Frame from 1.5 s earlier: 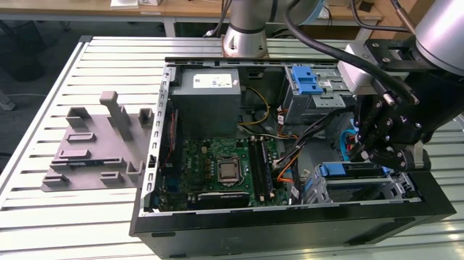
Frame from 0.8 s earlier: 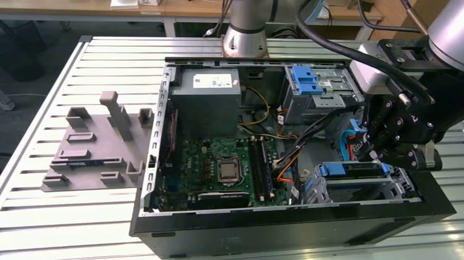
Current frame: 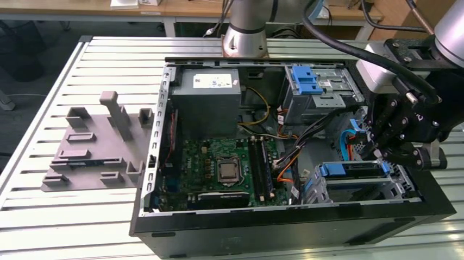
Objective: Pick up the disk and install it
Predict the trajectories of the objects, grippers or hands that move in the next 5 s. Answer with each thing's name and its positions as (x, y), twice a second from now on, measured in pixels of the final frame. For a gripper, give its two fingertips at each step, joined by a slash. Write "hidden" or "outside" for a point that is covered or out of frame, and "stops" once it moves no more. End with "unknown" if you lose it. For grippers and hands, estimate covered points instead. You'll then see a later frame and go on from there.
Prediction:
gripper: (368, 156)/(369, 156) (370, 154)/(370, 155) (374, 153)/(374, 153) (378, 152)/(378, 152) (381, 150)/(381, 150) (381, 148)/(381, 148) (381, 146)/(381, 146) (384, 145)/(384, 145) (383, 142)/(383, 142) stops

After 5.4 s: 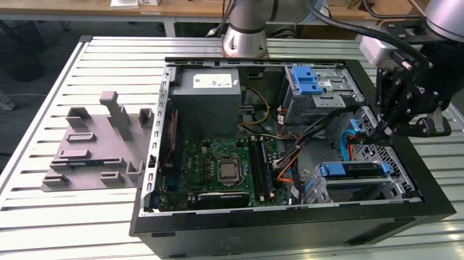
gripper: (380, 136)/(381, 137) (378, 136)/(379, 136) (378, 136)/(378, 136) (377, 136)/(378, 137) (372, 132)/(377, 139) (370, 132)/(375, 139) stops

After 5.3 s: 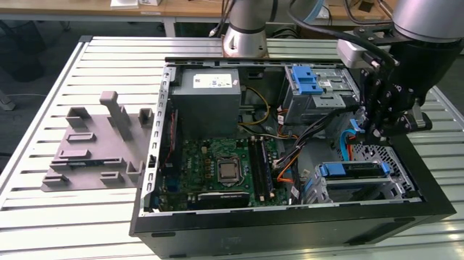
gripper: (367, 134)/(372, 140) (367, 135)/(372, 142) (367, 138)/(372, 144) (368, 139)/(371, 143) (366, 140)/(368, 143) (363, 142)/(365, 145) (364, 148)/(366, 151) (364, 149)/(366, 152) (363, 150)/(365, 153) (365, 153)/(366, 156) (365, 153)/(367, 156)

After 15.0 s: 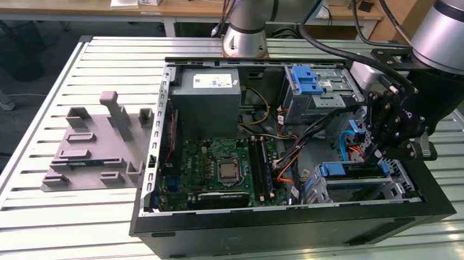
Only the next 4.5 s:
gripper: (371, 159)/(371, 159) (371, 159)/(371, 159) (370, 159)/(370, 159) (369, 159)/(369, 159) (369, 158)/(369, 158) (371, 155)/(371, 156) (367, 155)/(367, 156) (366, 154)/(367, 154) stops

